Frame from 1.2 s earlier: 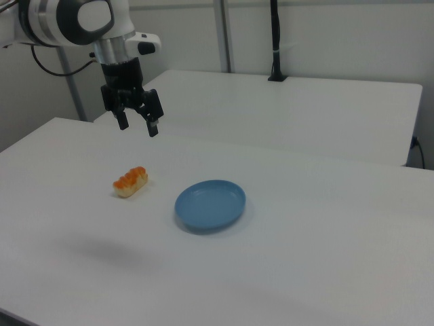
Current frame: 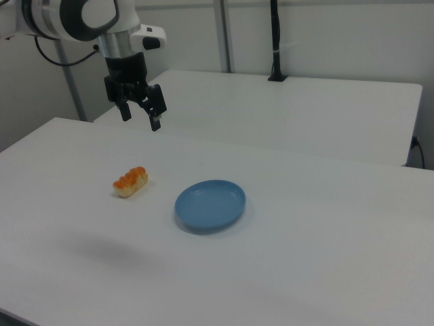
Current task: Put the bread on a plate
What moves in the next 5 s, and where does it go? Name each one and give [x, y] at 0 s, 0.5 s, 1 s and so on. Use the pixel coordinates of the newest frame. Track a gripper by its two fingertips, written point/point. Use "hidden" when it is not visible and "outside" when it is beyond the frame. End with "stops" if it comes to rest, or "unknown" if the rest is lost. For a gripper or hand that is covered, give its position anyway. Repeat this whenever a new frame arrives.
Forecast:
orange-topped bread roll: [130, 182] [130, 182] [130, 182] [130, 182] [130, 182] [130, 181] [134, 181] [165, 179] [195, 177] [209, 183] [210, 193]
gripper: [155, 128]/[128, 120] [147, 134]/[120, 127] [138, 151]/[115, 142] [126, 170]/[107, 162] [137, 180]/[118, 172] [136, 187]/[119, 180] [132, 185]/[128, 184] [152, 171]/[148, 170] [201, 178]/[196, 176] [212, 189]/[207, 188] [214, 203]/[207, 201]

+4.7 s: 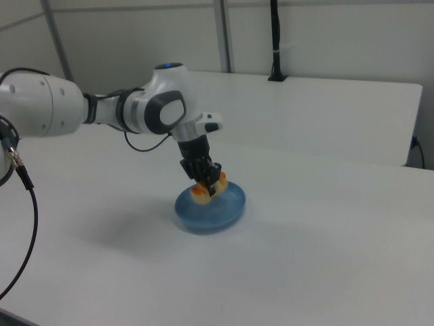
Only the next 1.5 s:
orange-topped bread roll: [209, 188] [212, 197] stops
gripper: [211, 194]/[205, 193] [215, 206]/[207, 203] [220, 200]/[199, 193] [205, 160]/[183, 152]

